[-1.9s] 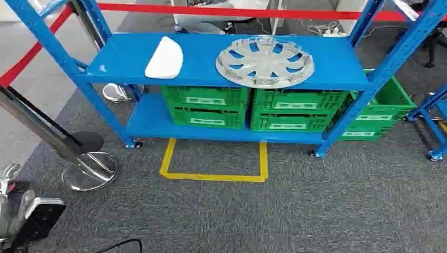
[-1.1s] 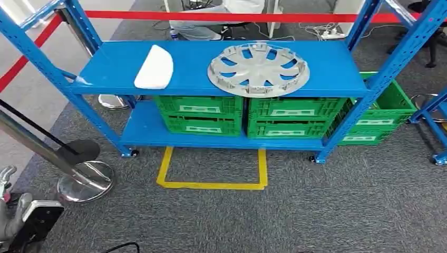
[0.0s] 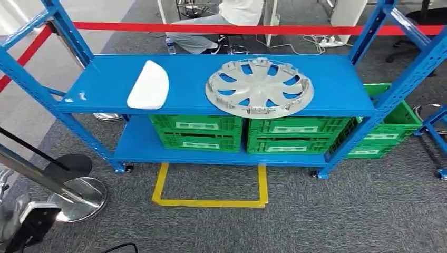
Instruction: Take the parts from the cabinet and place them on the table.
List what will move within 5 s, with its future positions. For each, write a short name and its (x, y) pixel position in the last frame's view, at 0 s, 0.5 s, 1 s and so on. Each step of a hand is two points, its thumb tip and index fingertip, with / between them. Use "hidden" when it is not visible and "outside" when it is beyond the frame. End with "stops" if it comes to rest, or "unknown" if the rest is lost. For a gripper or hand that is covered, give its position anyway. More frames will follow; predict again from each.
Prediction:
white curved plastic cover: (149, 87) (160, 93) (142, 105) (156, 113) (140, 125) (151, 127) stops
left robot hand: (24, 196)/(13, 171) (27, 196)/(14, 168) (25, 196)/(13, 170) (28, 195)/(16, 169) (24, 197)/(13, 170) (24, 198)/(13, 171) (31, 196)/(17, 170) (59, 203)/(34, 160) (79, 194)/(52, 152) (94, 180)/(65, 140) (115, 180)/(94, 141)

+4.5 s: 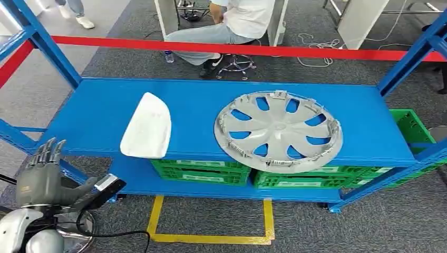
left robot hand: (94, 180)/(65, 140) (115, 180)/(94, 141) (135, 181)/(124, 142) (146, 181)/(138, 143) (142, 180)/(129, 143) (144, 178)/(127, 143) (152, 175)/(133, 144) (160, 173)/(139, 145) (160, 171)/(139, 144) (158, 170)/(137, 143) (140, 151)/(112, 117)

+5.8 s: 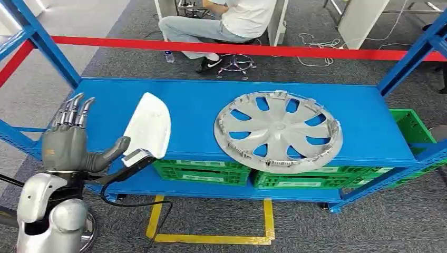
white curved plastic cover: (147, 128) (147, 128) (147, 128) (147, 128) (148, 129) (145, 133) (137, 134) (146, 133) stops
left robot hand: (127, 138)/(94, 99) (125, 138)/(92, 98) (124, 138)/(91, 98) (124, 138)/(90, 98) (123, 138)/(90, 99) (125, 138)/(93, 99) (124, 138)/(92, 98) (126, 138)/(94, 99) (135, 143)/(103, 105) (143, 155)/(117, 116) (143, 167)/(126, 128)

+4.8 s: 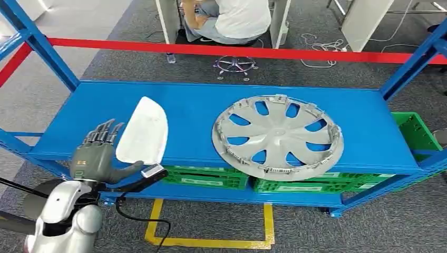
white curved plastic cover: (144, 133) (144, 133) (144, 133) (144, 133) (144, 133) (144, 133) (144, 133) (144, 133) (143, 134) (136, 135) (130, 137)
left robot hand: (142, 164)/(123, 124) (144, 173)/(130, 135) (146, 181)/(135, 143) (140, 180)/(131, 143) (136, 176)/(126, 139) (138, 177)/(128, 140) (142, 180)/(134, 143) (146, 182)/(139, 145) (149, 183)/(144, 148) (146, 176)/(143, 151) (143, 169)/(143, 153)

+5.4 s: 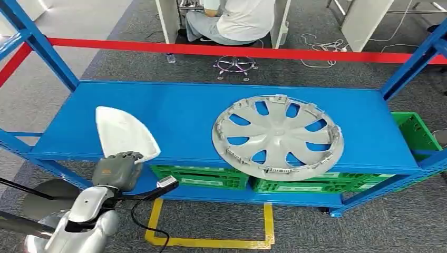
white curved plastic cover: (125, 138) (116, 140) (112, 122) (115, 102) (119, 100) (117, 99) (105, 98) (92, 97) (78, 102) (74, 103) (73, 103)
left robot hand: (140, 163)/(142, 155) (140, 163)/(142, 154) (138, 147)/(139, 138) (142, 133)/(143, 125) (145, 133)/(147, 125) (143, 132)/(145, 124) (133, 135)/(134, 127) (122, 137)/(124, 129) (110, 140)/(112, 132) (107, 140)/(109, 133) (106, 140)/(108, 133)

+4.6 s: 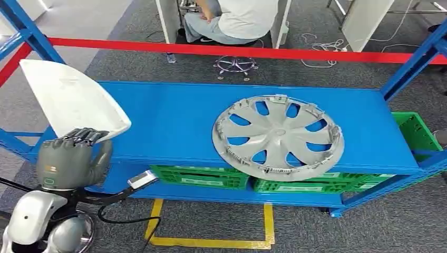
white curved plastic cover: (74, 103) (72, 104) (68, 108) (70, 111) (67, 111) (58, 109) (49, 108) (47, 108) (45, 108) (43, 108) (41, 110)
left robot hand: (107, 140)/(108, 133) (105, 141)/(106, 133) (100, 144)/(102, 136) (102, 146)/(103, 139) (99, 147)/(100, 139) (92, 145)/(94, 137) (86, 143)/(87, 136) (84, 143)/(84, 135) (82, 142)/(82, 134) (80, 142)/(79, 134) (78, 143)/(76, 135)

